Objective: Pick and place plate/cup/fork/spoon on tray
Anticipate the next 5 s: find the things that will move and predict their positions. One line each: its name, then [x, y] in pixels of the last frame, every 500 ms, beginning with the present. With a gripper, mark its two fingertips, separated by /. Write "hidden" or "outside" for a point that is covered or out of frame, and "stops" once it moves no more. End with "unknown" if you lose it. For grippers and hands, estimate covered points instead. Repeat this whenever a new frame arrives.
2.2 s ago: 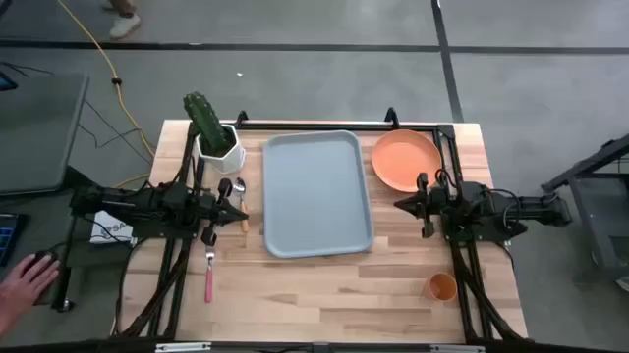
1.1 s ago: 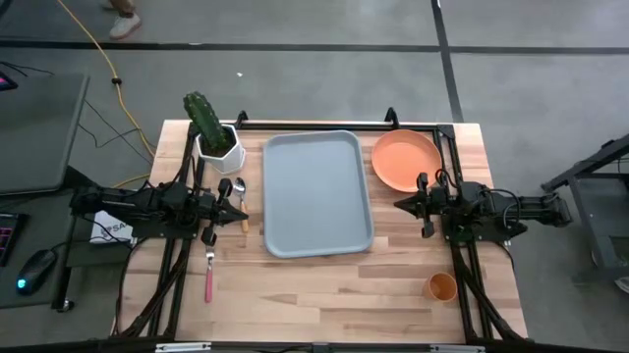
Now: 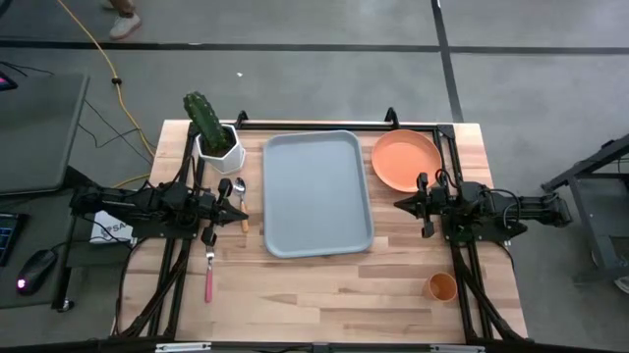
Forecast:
blue-grey tray: [316, 194] [316, 194] [316, 194] [316, 194] [316, 194] [316, 194] [316, 194] [316, 194] [316, 194] [316, 199] [311, 220]
robot's left gripper: [248, 218]/[248, 218] [248, 218]/[248, 218] [248, 218]/[248, 218] [248, 218]/[248, 218] [238, 203]/[238, 203] [264, 189]/[264, 189] [307, 199]/[308, 209] [343, 199]/[346, 211] [353, 218]/[353, 218] [348, 235]/[348, 235] [316, 294]/[316, 294]

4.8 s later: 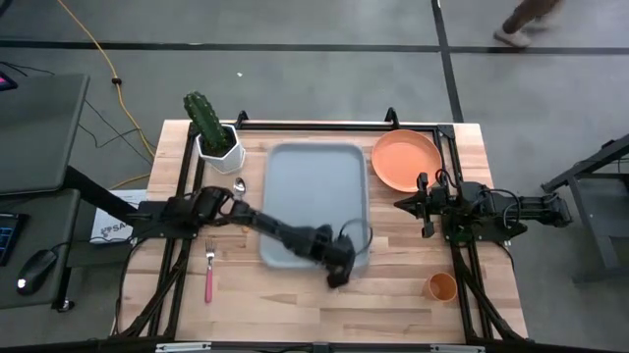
blue-grey tray: [316, 206] [305, 242] [305, 242] [305, 242] [305, 242] [309, 240] [320, 235] [327, 231] [332, 227] stops
robot's left gripper: [337, 263]/[337, 263] [314, 288]/[314, 288] [312, 232]/[312, 232] [307, 218]/[307, 218] [290, 239]/[290, 239] [279, 274]/[279, 274] [282, 257]/[282, 257] [290, 233]/[290, 233] [298, 204]/[298, 204] [294, 193]/[294, 193] [290, 202]/[290, 202]
robot's right gripper: [394, 204]/[394, 204] [394, 205]/[394, 205] [427, 175]/[427, 175] [375, 164]/[375, 164] [365, 198]/[365, 198] [364, 201]/[364, 201] [383, 228]/[383, 228] [380, 260]/[380, 260] [362, 263]/[362, 263] [396, 212]/[396, 212] [410, 207]/[410, 207]

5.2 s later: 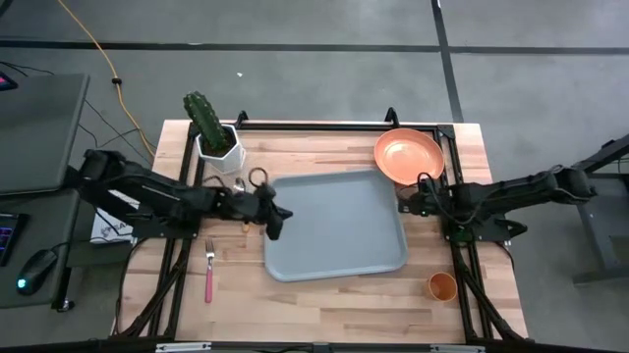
blue-grey tray: [334, 226] [332, 227] [323, 232] stops
orange plate: [409, 157] [409, 157] [407, 158] [407, 158] [407, 158] [407, 158] [408, 157] [409, 155] [389, 143] [351, 146] [315, 218]
robot's left gripper: [293, 214]/[293, 214] [286, 246]/[286, 246] [282, 253]/[282, 253] [291, 228]/[291, 228] [281, 194]/[281, 194] [280, 191]/[280, 191] [281, 190]/[281, 190] [281, 190]/[281, 190] [281, 190]/[281, 190] [269, 167]/[269, 167] [257, 146]/[257, 146]
robot's right gripper: [408, 205]/[408, 205] [396, 216]/[396, 216] [394, 225]/[394, 225] [411, 199]/[411, 199] [399, 185]/[406, 179] [395, 189]/[400, 178] [394, 191]/[397, 181] [397, 184]/[397, 183] [403, 169]/[404, 169] [360, 177]/[360, 177] [347, 247]/[347, 247]

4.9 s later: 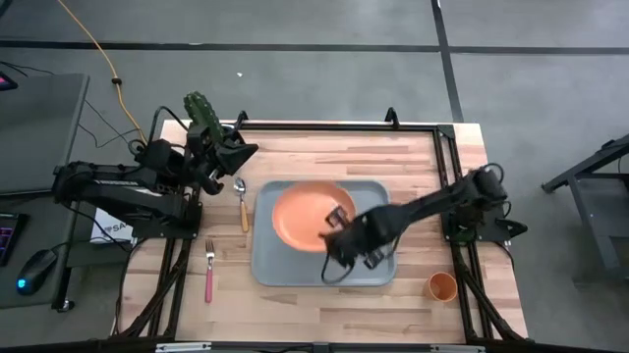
orange plate: [313, 216] [322, 229] [318, 236] stops
robot's left gripper: [257, 147]/[257, 147] [257, 146]/[257, 146] [257, 146]/[257, 146] [257, 147]/[257, 147] [260, 149]/[260, 149] [273, 167]/[273, 167] [274, 169]/[274, 169] [274, 165]/[274, 172] [275, 161]/[275, 174] [268, 161]/[268, 174] [264, 165]/[264, 178]
robot's right gripper: [345, 239]/[345, 239] [347, 256]/[347, 256] [344, 264]/[343, 262] [347, 268]/[341, 259] [366, 251]/[364, 236] [375, 203]/[378, 195] [381, 168]/[383, 158] [376, 171]/[378, 161] [376, 171]/[378, 161] [376, 172]/[377, 162] [377, 178]/[376, 169]

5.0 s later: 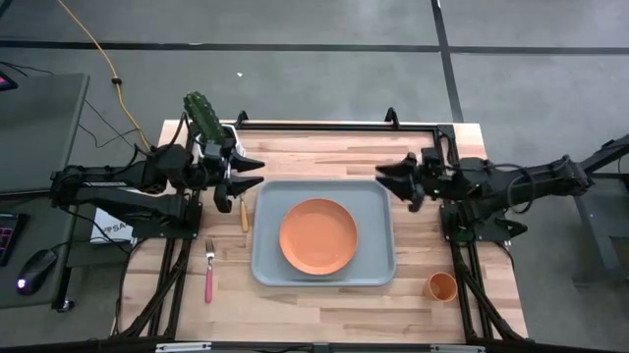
orange cup: [440, 287] [440, 287] [440, 287] [440, 287] [440, 287] [435, 293] [420, 276] [399, 242] [379, 208] [371, 193] [371, 192]
robot's right gripper: [377, 178]/[376, 169] [425, 266]/[428, 255] [442, 288]/[447, 275] [440, 285]/[444, 272] [441, 281]/[441, 279] [444, 285]/[444, 285] [389, 236]/[389, 236] [379, 179]/[379, 179] [379, 194]/[379, 194] stops

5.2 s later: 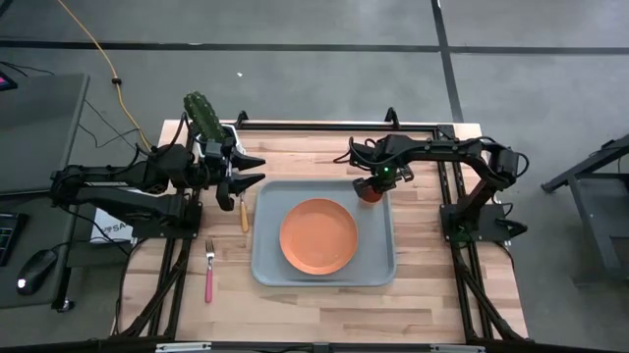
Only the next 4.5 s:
robot's left gripper: [265, 162]/[265, 175] [265, 162]/[265, 175] [265, 162]/[265, 175] [265, 162]/[265, 175] [265, 162]/[265, 175] [265, 162]/[265, 175] [243, 153]/[252, 160] [228, 198]/[238, 200] [219, 241]/[229, 244] [201, 272]/[213, 274]
robot's right gripper: [379, 193]/[379, 193] [379, 193]/[380, 192] [377, 193]/[383, 191] [378, 188]/[386, 184] [379, 153]/[386, 150] [380, 146]/[380, 138] [375, 149]/[376, 141] [374, 154]/[375, 147] stops

